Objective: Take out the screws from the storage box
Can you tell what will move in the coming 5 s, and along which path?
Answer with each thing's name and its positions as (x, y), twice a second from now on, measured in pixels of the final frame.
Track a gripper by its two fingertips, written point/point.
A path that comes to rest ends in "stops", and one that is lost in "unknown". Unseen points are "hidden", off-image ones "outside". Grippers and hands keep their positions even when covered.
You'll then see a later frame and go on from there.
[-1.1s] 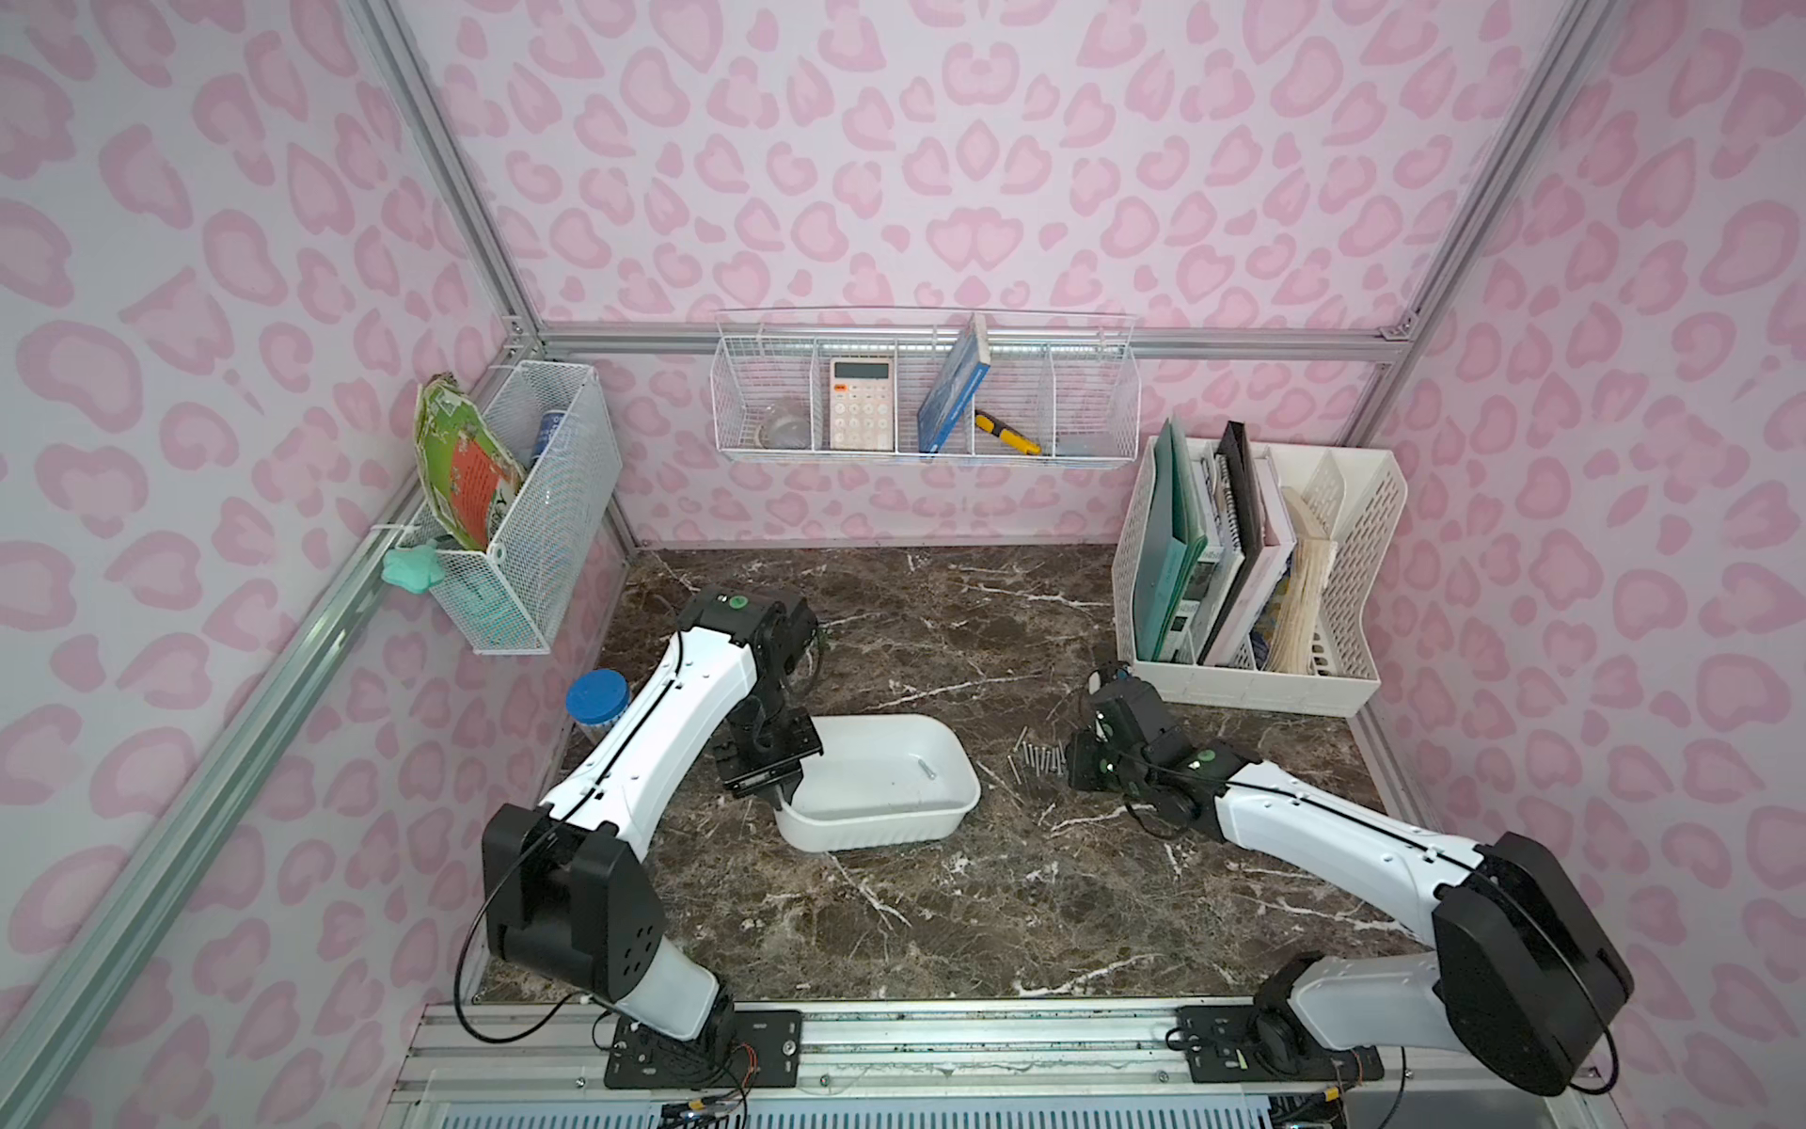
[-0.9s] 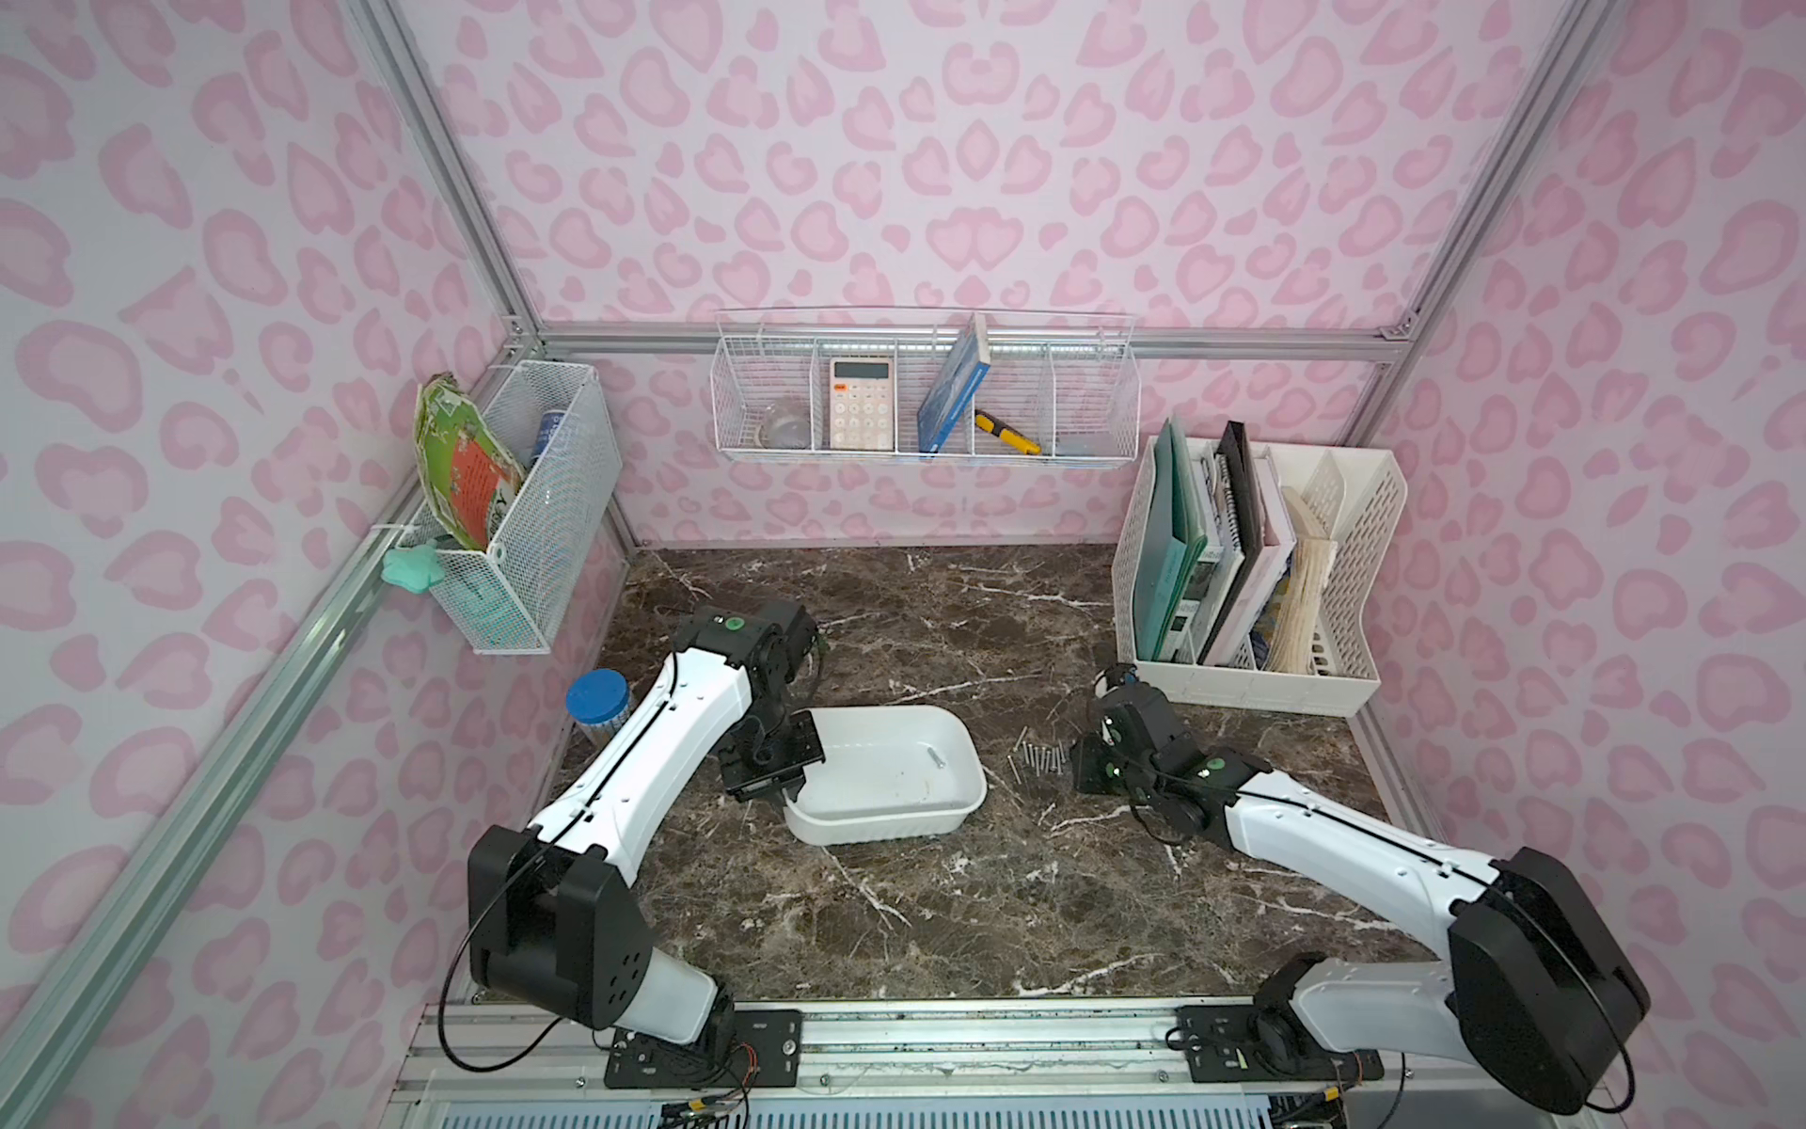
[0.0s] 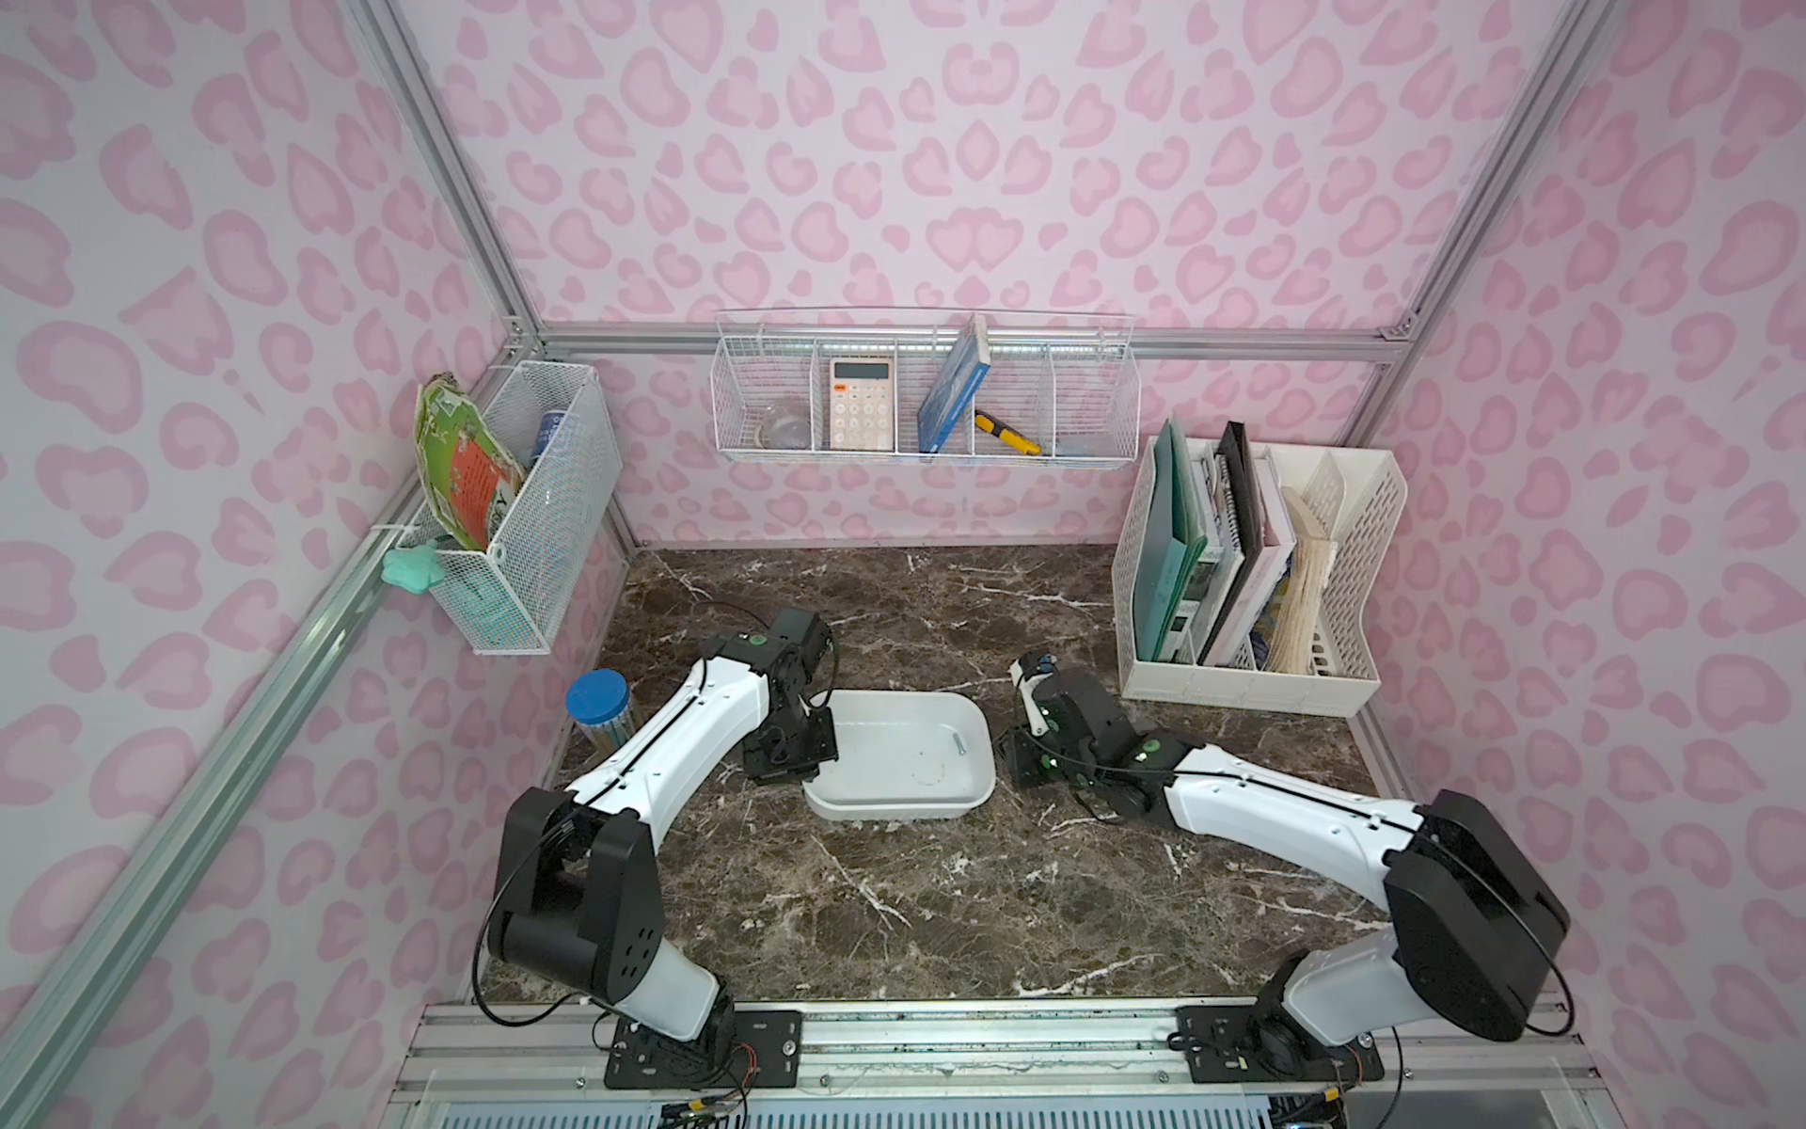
left gripper: (799, 779)/(816, 773) (801, 782)/(818, 776) (799, 787)/(816, 781) (796, 793)/(813, 787) (793, 802)/(810, 796) (800, 802)/(817, 796) (808, 793)/(837, 784) (812, 793)/(849, 780) (838, 771)/(878, 754) (831, 761)/(845, 730) (805, 757)/(809, 728)
right gripper: (1019, 779)/(1016, 762) (953, 774)/(947, 759) (938, 768)/(932, 757) (937, 770)/(931, 759) (928, 765)/(923, 756) (926, 760)/(921, 752) (929, 754)/(923, 745) (995, 756)/(992, 747) (1047, 779)/(1044, 771) (1035, 784)/(1032, 771) (1058, 769)/(1057, 752)

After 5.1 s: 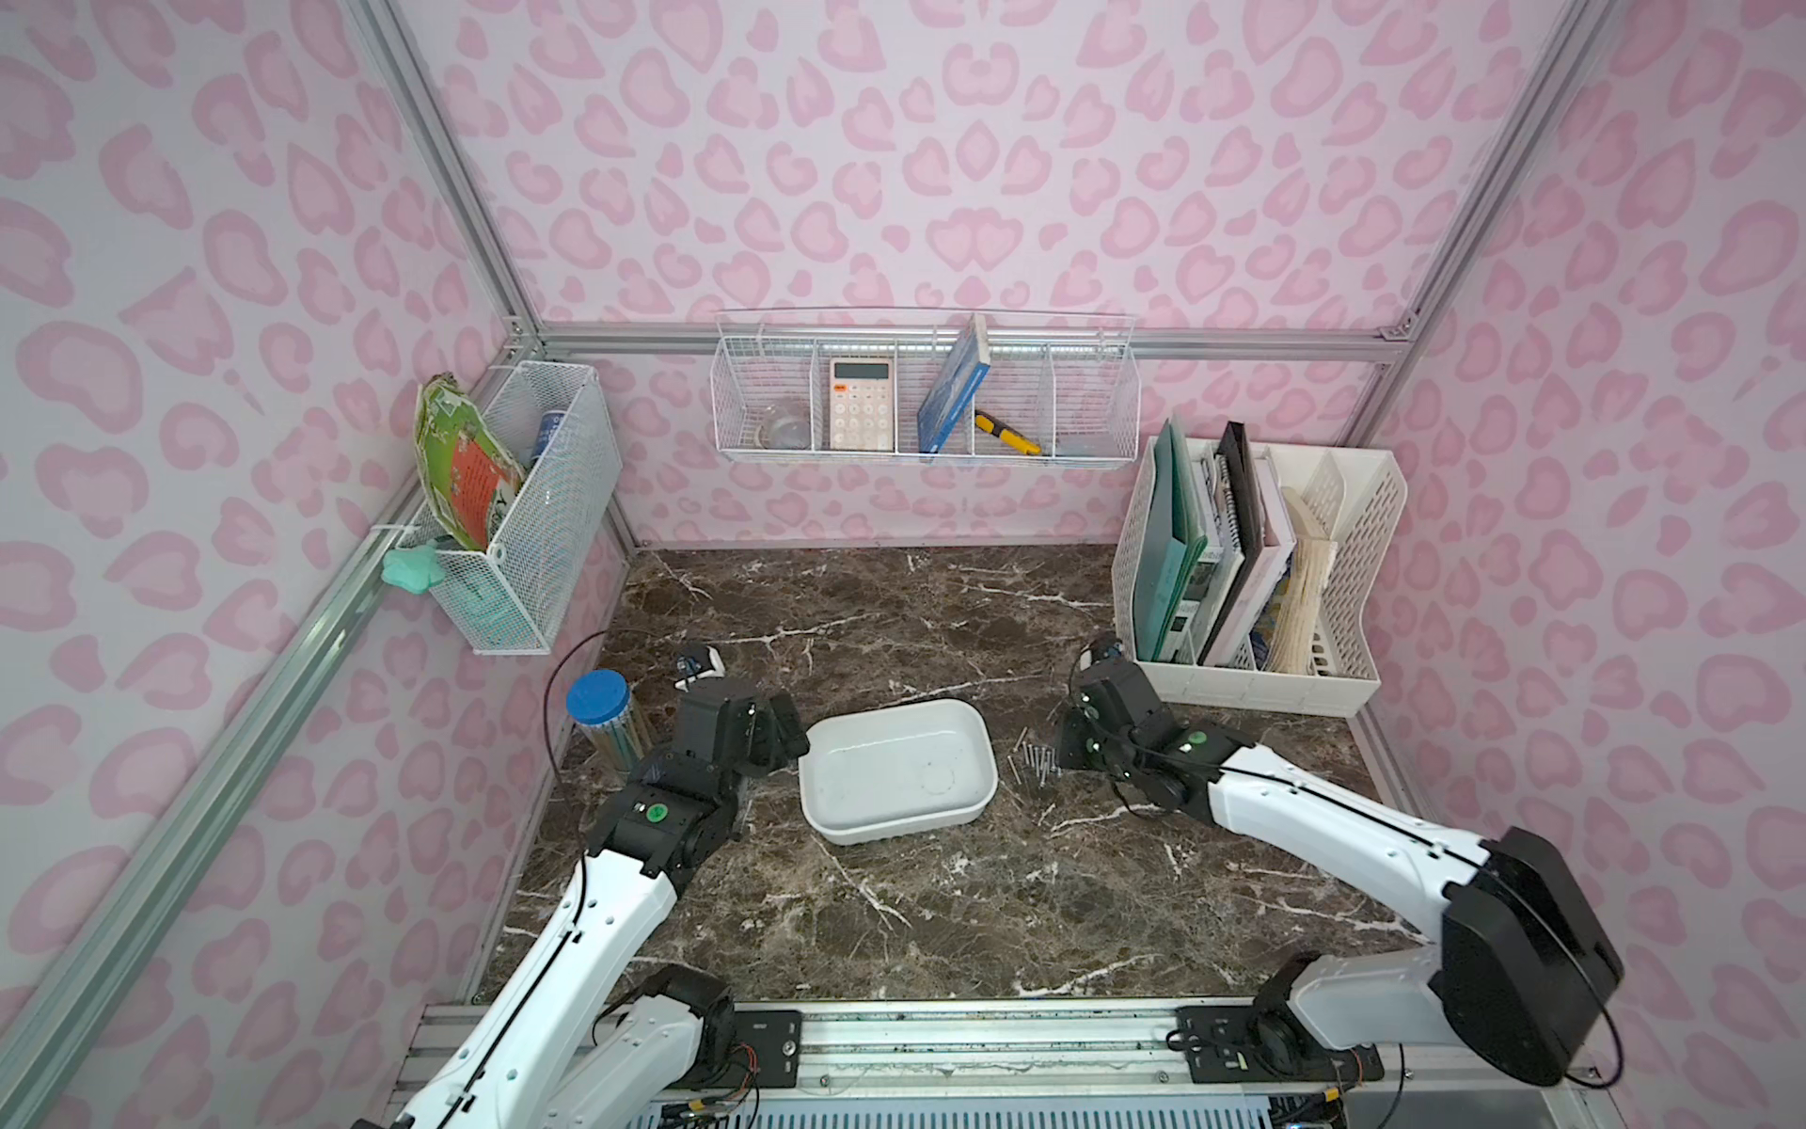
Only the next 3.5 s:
left gripper: (799, 756)/(801, 728) (771, 741)/(773, 706) (748, 725)/(748, 686) (759, 733)/(754, 691) stops
right gripper: (1064, 765)/(1064, 748) (1140, 773)/(1155, 736) (1216, 782)/(1247, 723) (1207, 760)/(1234, 709) (1189, 745)/(1210, 694) stops

